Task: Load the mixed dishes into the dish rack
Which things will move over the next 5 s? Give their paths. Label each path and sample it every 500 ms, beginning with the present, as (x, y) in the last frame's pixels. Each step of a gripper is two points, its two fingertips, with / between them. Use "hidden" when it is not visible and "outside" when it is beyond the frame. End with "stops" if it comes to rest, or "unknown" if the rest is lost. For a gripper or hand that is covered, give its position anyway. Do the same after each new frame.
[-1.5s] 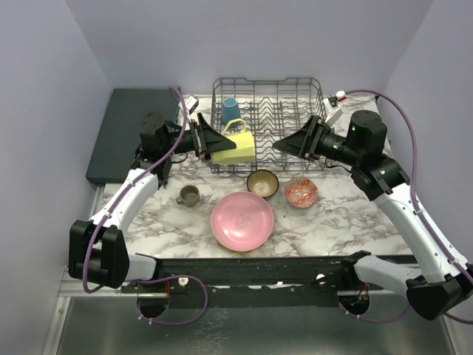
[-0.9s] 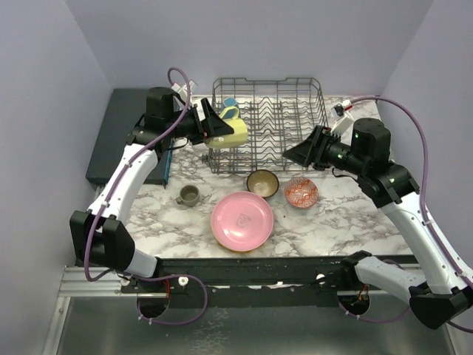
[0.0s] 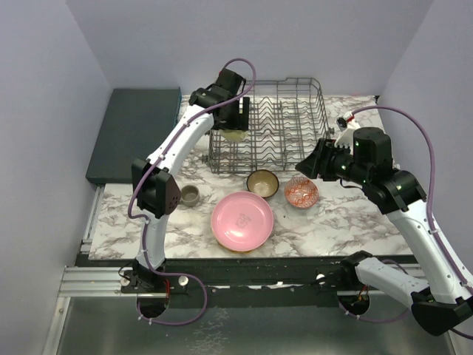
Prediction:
yellow mug: (234, 130) (233, 135) (231, 139) (230, 143) (229, 143) (228, 143) (228, 143) (228, 143) (229, 142) stops
robot's left gripper: (220, 128)/(242, 128) (219, 132)/(239, 135) (220, 135)/(240, 138) (220, 140)/(240, 144) (219, 140)/(238, 144) (218, 140)/(237, 144) (218, 140)/(237, 144) (218, 139)/(237, 144) (218, 139)/(237, 143) (217, 135)/(239, 140) (216, 128)/(240, 132)
robot's right gripper: (297, 166)/(309, 166) (297, 170)/(309, 170) (296, 171)/(308, 172) (295, 173)/(307, 174) (293, 174)/(305, 175) (291, 174)/(303, 175) stops

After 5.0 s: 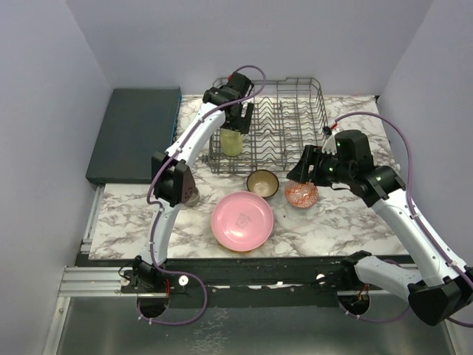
small grey cup: (189, 196) (189, 196) (189, 196) (189, 196) (189, 196) (189, 196) (190, 195) (190, 194) (191, 192) (192, 185) (223, 188)
robot's left gripper: (216, 128)/(240, 132) (219, 130)/(244, 136) (210, 138)/(237, 144) (193, 160)/(220, 164) (166, 172)/(192, 171) (169, 188)/(189, 186) (175, 192)/(189, 192) (179, 193)/(187, 192) (183, 193)/(184, 193) (184, 186)/(185, 186) (215, 184)/(216, 184)
robot's right gripper: (288, 175)/(304, 177) (290, 178)/(306, 180) (293, 179)/(310, 181) (290, 176)/(304, 178) (273, 181)/(284, 183) (262, 184)/(273, 185) (262, 185)/(273, 186) (262, 186)/(273, 188) (262, 186)/(273, 187) (263, 185)/(274, 187) (271, 187)/(283, 188)

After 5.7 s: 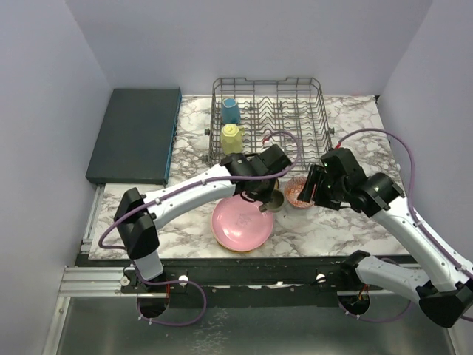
small grey cup: (273, 200) (291, 215) (293, 220) (293, 222) (293, 223) (293, 223) (293, 223) (293, 223) (292, 222) (291, 219) (289, 210)
robot's left gripper: (265, 198)/(266, 199) (283, 212)/(284, 212) (284, 216)/(285, 217) (284, 219)/(286, 220) (278, 216)/(288, 221) (278, 206)/(290, 211) (259, 197)/(272, 201) (246, 192)/(259, 195) (245, 192)/(258, 195) (242, 194)/(256, 197) (236, 189)/(256, 191)
robot's right gripper: (300, 197)/(316, 202) (321, 214)/(337, 224) (325, 222)/(342, 233) (320, 222)/(337, 231) (316, 218)/(333, 227) (308, 214)/(322, 221) (301, 217)/(312, 222) (298, 220)/(308, 224) (300, 223)/(304, 224) (302, 224)/(302, 224) (300, 213)/(300, 213)

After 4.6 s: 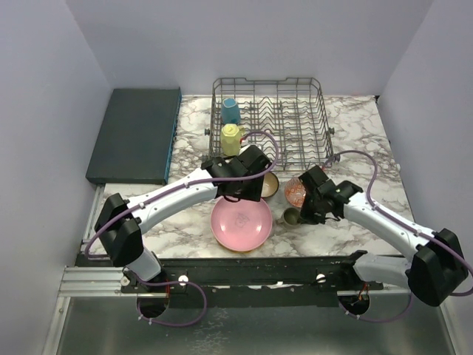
small grey cup: (291, 217) (289, 207) (286, 194) (282, 187) (276, 183) (266, 180) (261, 177) (258, 177) stops
robot's left gripper: (241, 193)/(256, 196) (235, 188)/(257, 190) (241, 186)/(263, 185) (251, 181)/(266, 177) (256, 177)/(262, 169) (257, 177)/(259, 168) (257, 179)/(258, 170) stops
robot's right gripper: (301, 221)/(301, 221) (299, 210)/(299, 210) (296, 197)/(296, 197) (294, 187)/(294, 187) (286, 179)/(286, 179) (274, 174)/(274, 174) (269, 169)/(269, 169) (266, 169)/(266, 169) (264, 170)/(264, 170) (263, 170)/(263, 170) (268, 174)/(270, 169)

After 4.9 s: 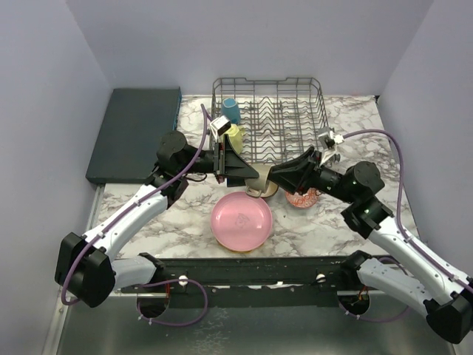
small grey cup: (257, 178) (259, 179) (259, 171) (247, 160) (233, 151) (230, 148) (228, 146) (227, 147) (227, 152) (228, 155) (228, 157)
robot's left gripper: (258, 179)/(258, 173) (258, 181)/(259, 174) (256, 171)/(263, 166) (239, 159)/(254, 155) (223, 152)/(240, 149) (219, 150)/(236, 144) (217, 146)/(233, 137) (218, 151)/(232, 141) (218, 156)/(232, 147) (218, 159)/(233, 151) (220, 160)/(234, 152)
robot's right gripper: (266, 173)/(268, 169) (281, 179)/(284, 173) (291, 184)/(295, 179) (293, 184)/(299, 180) (294, 186)/(300, 182) (294, 186)/(300, 182) (294, 188)/(301, 184) (294, 190)/(301, 186) stops

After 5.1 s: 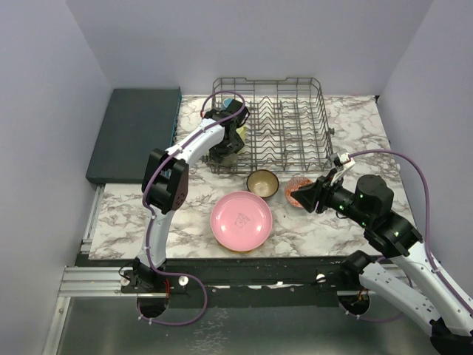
robot's left gripper: (220, 160)/(234, 152) (220, 160)/(234, 153) (220, 160)/(234, 153) (220, 161)/(234, 153) (218, 161)/(238, 150) (218, 161)/(239, 151) (216, 159)/(238, 151) (212, 148)/(237, 142) (203, 152)/(229, 149) (195, 159)/(221, 160) (189, 168)/(215, 170)
robot's right gripper: (291, 192)/(298, 188) (291, 192)/(298, 188) (291, 193)/(298, 188) (290, 193)/(297, 189) (287, 193)/(295, 189) (287, 193)/(295, 189) (286, 192)/(295, 188) (284, 187)/(293, 183) (274, 178)/(284, 176) (257, 156)/(262, 156) (250, 146)/(250, 146)

